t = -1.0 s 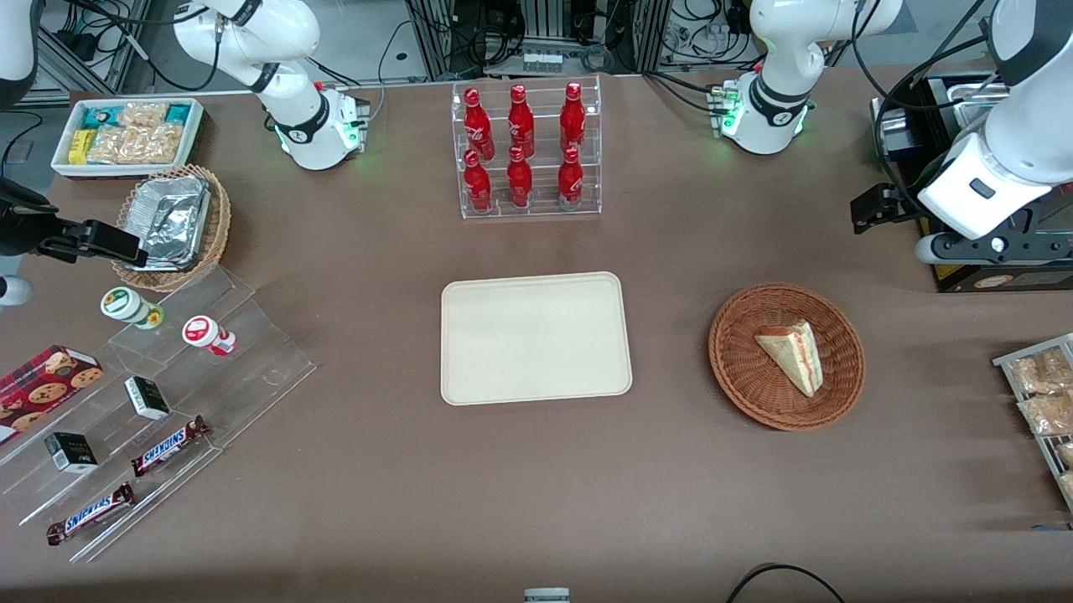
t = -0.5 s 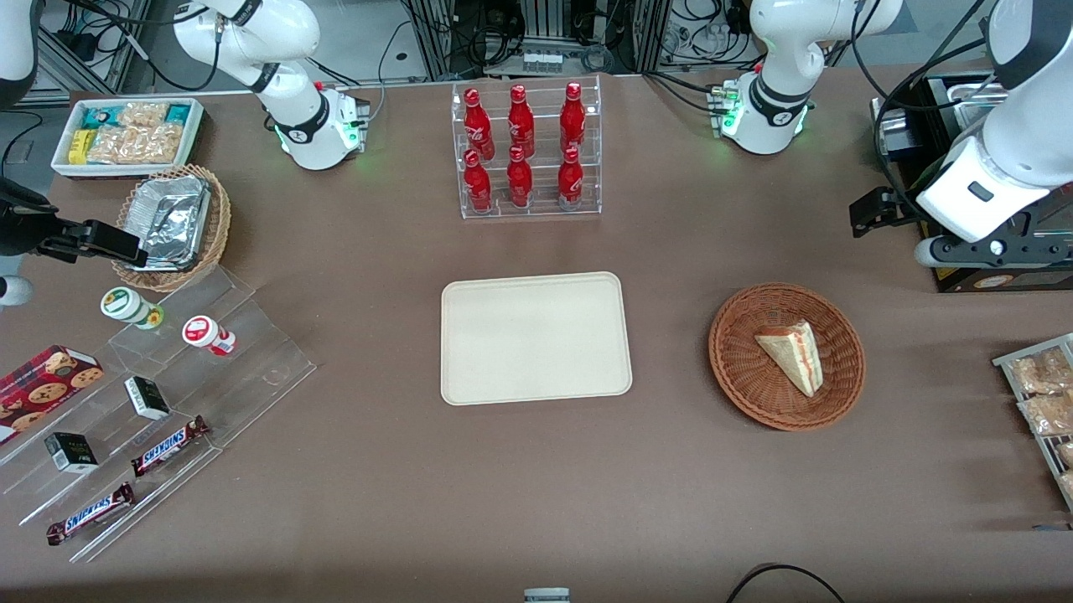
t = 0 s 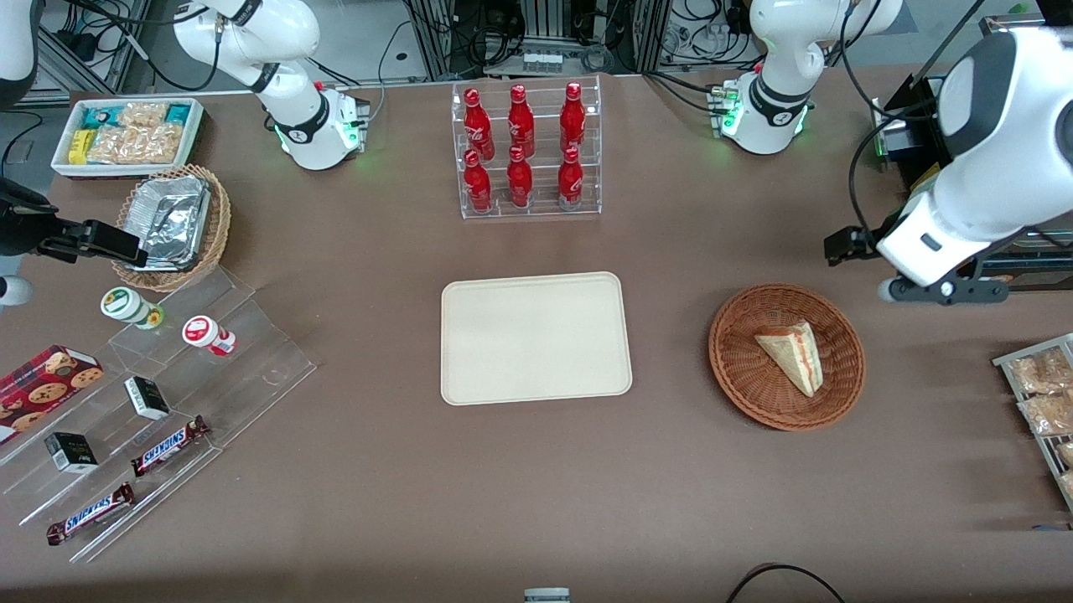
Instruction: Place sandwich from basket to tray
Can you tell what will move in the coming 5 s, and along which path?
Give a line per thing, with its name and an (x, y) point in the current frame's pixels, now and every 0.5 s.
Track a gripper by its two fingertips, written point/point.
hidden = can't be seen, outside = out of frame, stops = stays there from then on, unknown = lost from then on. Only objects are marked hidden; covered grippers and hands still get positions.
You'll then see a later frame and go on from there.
triangular sandwich: (793, 355) (793, 355) (793, 355) (793, 355) (793, 355) (793, 355) (793, 355) (796, 351) (759, 343) (666, 342) (582, 334)
gripper: (833, 259)/(896, 260) (807, 295)/(863, 296) (797, 312)/(850, 309) (791, 332)/(833, 315) (789, 342)/(822, 314) (779, 348)/(812, 322) (779, 351)/(806, 330) (789, 341)/(799, 334) (767, 327)/(774, 324) (662, 314)/(670, 313) (575, 307)/(582, 306)

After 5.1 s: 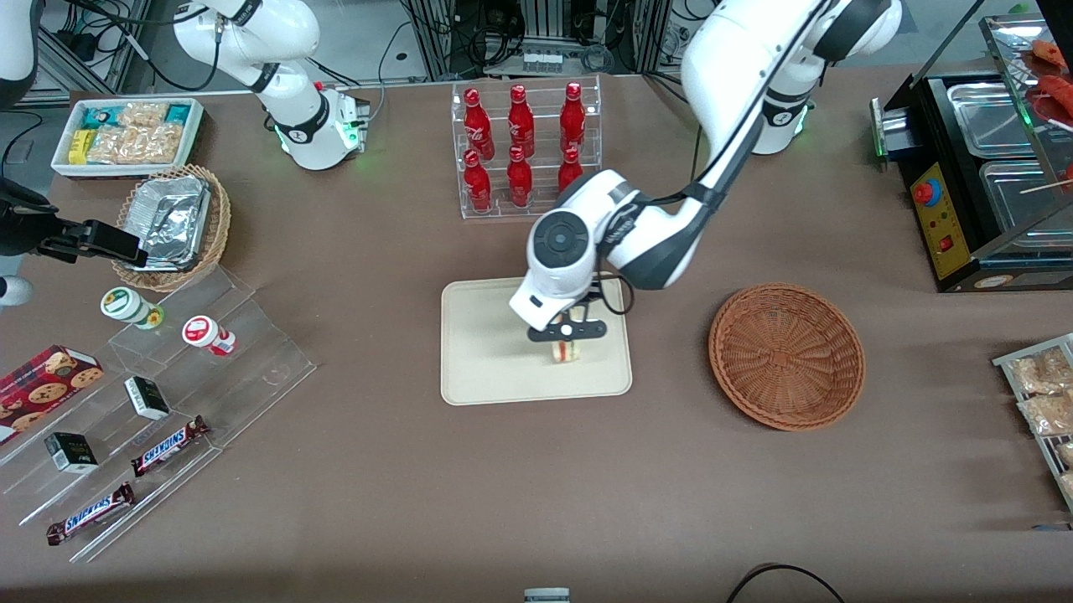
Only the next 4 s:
triangular sandwich: (563, 332) (533, 329) (530, 335) stops
gripper: (560, 305)/(568, 304) (525, 306)/(532, 305) (525, 313)/(532, 312) (524, 318)/(531, 316) (511, 321)/(541, 315) (500, 314)/(548, 304) (569, 322)/(623, 316) (691, 317)/(750, 319) (770, 281)/(831, 286)

